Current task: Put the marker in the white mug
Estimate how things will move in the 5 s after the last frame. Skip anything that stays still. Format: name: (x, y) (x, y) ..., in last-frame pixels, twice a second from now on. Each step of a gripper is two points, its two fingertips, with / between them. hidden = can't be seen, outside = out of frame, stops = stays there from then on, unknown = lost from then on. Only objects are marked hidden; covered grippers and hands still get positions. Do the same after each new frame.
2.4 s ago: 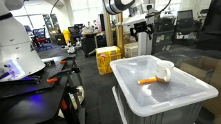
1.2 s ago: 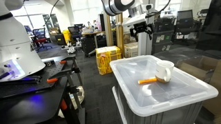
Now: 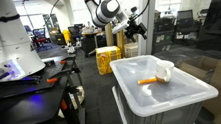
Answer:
gripper: (146, 38)/(135, 42) (140, 42)/(132, 44) (141, 43)/(133, 44) (143, 44)/(136, 44) (149, 45)/(141, 45) (149, 53)/(141, 51) (147, 60)/(140, 57) (155, 61)/(147, 57) (155, 65)/(147, 60) (155, 65)/(146, 60) (151, 71)/(143, 65)

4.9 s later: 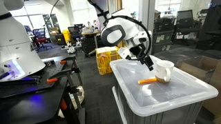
orange marker: (148, 81) (148, 81) (148, 81) (148, 81) (148, 81) (147, 80) (145, 79) (144, 77) (145, 73) (146, 68) (152, 64)
gripper: (152, 69)/(144, 64) (149, 74)/(142, 68) (151, 79)/(143, 71) (151, 83)/(144, 74) (152, 84)/(145, 76) (151, 82)/(148, 78) (150, 80)/(148, 78) (149, 78)/(147, 77) (149, 73)/(147, 72) (151, 68)/(149, 67) (156, 60)/(154, 60)

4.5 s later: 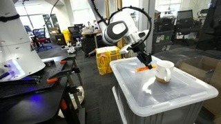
orange marker: (146, 68) (151, 64) (157, 60) (162, 56) (169, 46) (173, 38) (175, 31) (176, 31) (173, 43) (167, 61) (164, 71)
gripper: (151, 68)/(149, 68) (155, 60)/(154, 60) (162, 59)/(161, 59) (167, 55)/(166, 55) (174, 42)/(173, 44) (179, 32)/(178, 34) (181, 26)/(180, 27) (181, 25)/(179, 27) (178, 40)/(178, 41) (179, 55)/(178, 56) (178, 51)/(175, 53)

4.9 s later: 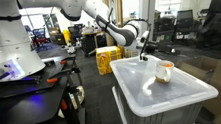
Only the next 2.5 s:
gripper: (180, 53)/(177, 55) (176, 45)/(171, 49) (175, 41)/(169, 46) (171, 40)/(164, 44) (164, 37)/(156, 41) (162, 36)/(152, 39)

